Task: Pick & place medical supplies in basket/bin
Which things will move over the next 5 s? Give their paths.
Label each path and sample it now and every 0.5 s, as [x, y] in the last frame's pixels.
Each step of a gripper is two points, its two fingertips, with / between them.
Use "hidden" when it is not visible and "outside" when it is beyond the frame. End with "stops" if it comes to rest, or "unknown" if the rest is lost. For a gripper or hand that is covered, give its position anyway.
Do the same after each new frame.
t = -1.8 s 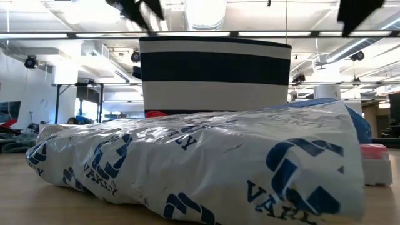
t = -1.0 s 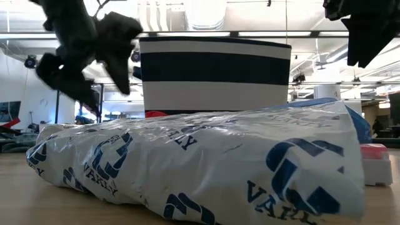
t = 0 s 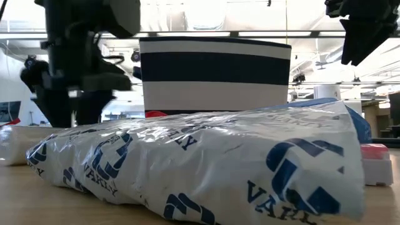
wrapped white bandage roll: [42, 145] [78, 89] [126, 31] hidden hidden hidden hidden hidden hidden hidden hidden
white bottle with purple label: hidden hidden hidden hidden hidden hidden [399, 106] [398, 107] [397, 107] [396, 108] [392, 91]
robot's left gripper: [64, 130]/[83, 132] [71, 88]/[78, 86] outside [171, 18]/[181, 14] [125, 10]/[138, 4] [112, 50]/[128, 45] [110, 52]/[126, 47] stops
robot's right gripper: [343, 64]/[353, 65] [331, 64]/[344, 63] [331, 64]/[343, 64] [329, 63]/[343, 63] [329, 62]/[342, 63] [381, 52]/[372, 68] outside outside outside/[388, 60] outside/[391, 78] outside/[396, 79]

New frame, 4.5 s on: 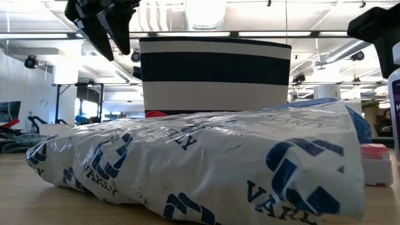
white bottle with purple label: [396, 108] [392, 91] [316, 26] hidden hidden hidden hidden hidden hidden hidden hidden
robot's left gripper: [112, 52]/[126, 47] [112, 52]/[125, 47] [113, 51]/[126, 46] [96, 52]/[112, 50] [86, 86]/[106, 89] [80, 123]/[101, 124] [97, 140]/[113, 137] [105, 135]/[116, 132] [135, 42]/[144, 35] [173, 9]/[180, 4] [175, 34]/[188, 29]
robot's right gripper: outside/[391, 78] outside/[396, 79] outside [242, 16]/[252, 22] [224, 12]/[234, 22] [231, 24]/[240, 33] [232, 33]/[242, 41] [233, 36]/[243, 43] [233, 37]/[242, 44] [231, 34]/[240, 40] [240, 36]/[249, 43]

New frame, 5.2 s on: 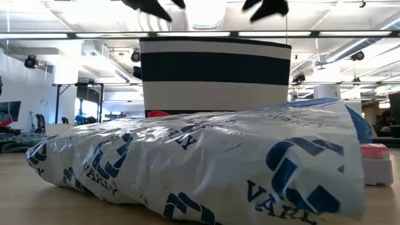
small white and blue packet: hidden hidden hidden hidden hidden hidden [298, 69] [278, 35] hidden hidden hidden
robot's left gripper: [171, 14]/[183, 4] outside [162, 11]/outside [154, 16]/outside [155, 15]/outside [155, 15]/outside [155, 15]/outside [155, 20]/outside [147, 33]/[160, 15] [119, 84]/[139, 72] [125, 110]/[146, 105]
robot's right gripper: [243, 11]/[250, 22] [309, 42]/[304, 51] [310, 73]/[286, 76] [306, 132]/[278, 123] [296, 136]/[268, 128] [304, 152]/[281, 146] [315, 131]/[305, 130] outside/[266, 2] [225, 34]/[231, 42] [230, 22]/[239, 29] [240, 28]/[249, 33]

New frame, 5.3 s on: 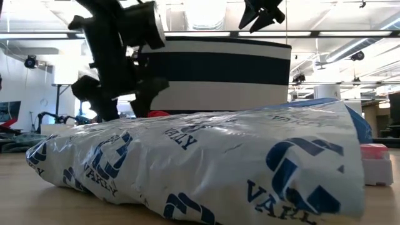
robot's left gripper: [122, 126]/[143, 124] [124, 132]/[142, 133] [127, 120]/[136, 118] outside [182, 21]/[194, 13] outside [164, 26]/[172, 17] [170, 41]/[169, 36] [203, 41]/[193, 32] [241, 70]/[248, 38] [232, 102]/[248, 71]
robot's right gripper: [240, 29]/[249, 33] [241, 30]/[250, 34] [243, 32]/[252, 36] [243, 32]/[251, 36] [255, 39]/[261, 43] [291, 7]/[286, 24] [354, 76]/[332, 77] outside/[369, 112] [375, 124]/[348, 107] [386, 115]/[358, 95] [375, 127]/[352, 105]

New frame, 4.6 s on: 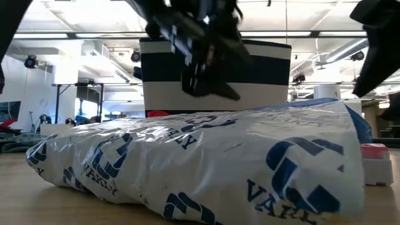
blue plastic case: [316, 128] [319, 129] [323, 130] [327, 136] [324, 144] [322, 146] [334, 147] [353, 149] [353, 151] [348, 151] [342, 150]
white Vakly plastic package: [206, 164] [205, 164] [203, 164] [202, 164] [201, 164] [201, 164] [201, 164] [200, 164] [175, 157] stops
white Auvon box with red insert: [362, 165] [361, 165] [359, 165] [358, 166] [358, 166] [358, 166] [358, 166] [357, 166] [334, 178] stops
robot's left gripper: [238, 85]/[250, 54] [230, 106]/[247, 78] [221, 118]/[238, 91] [222, 117]/[239, 91] [220, 121]/[238, 95] [234, 99]/[252, 68] [228, 115]/[247, 85] [236, 134]/[257, 107] [233, 107]/[253, 79] [221, 70]/[222, 34] [246, 94]/[262, 75]
robot's right gripper: [382, 115]/[354, 95] [375, 137]/[352, 112] [379, 140]/[356, 117] [393, 140]/[353, 107] [367, 135]/[347, 102] [363, 90]/[397, 110] [335, 128]/[372, 155] [315, 124]/[346, 155] [304, 133]/[335, 164] [295, 133]/[326, 159] [295, 130]/[321, 155]

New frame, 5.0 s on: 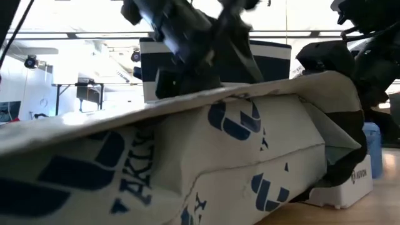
blue plastic case: [342, 150] [341, 149] [351, 150] [359, 152] [348, 114] [338, 97] [334, 105] [334, 103] hidden hidden hidden
white Vakly plastic package: [175, 157] [175, 157] [175, 157] [169, 144] [166, 134] stops
white Auvon box with red insert: [334, 178] [334, 178] [334, 178] [334, 186] [324, 189] [317, 189] stops
robot's left gripper: [246, 94]/[262, 75] [252, 75]/[271, 57] [255, 117]/[278, 101] [264, 149]/[287, 135] [261, 152]/[282, 140] [262, 148]/[280, 138] [264, 145]/[281, 135] [275, 70]/[292, 53] outside outside [181, 1]/outside
robot's right gripper: [295, 130]/[321, 155] [292, 131]/[319, 154] [304, 132]/[327, 157] [303, 128]/[322, 161] [305, 99]/[321, 138] [290, 63]/[305, 106] [302, 94]/[316, 123] [306, 74]/[311, 90] outside [233, 38]/[241, 47] [234, 21]/[242, 35]

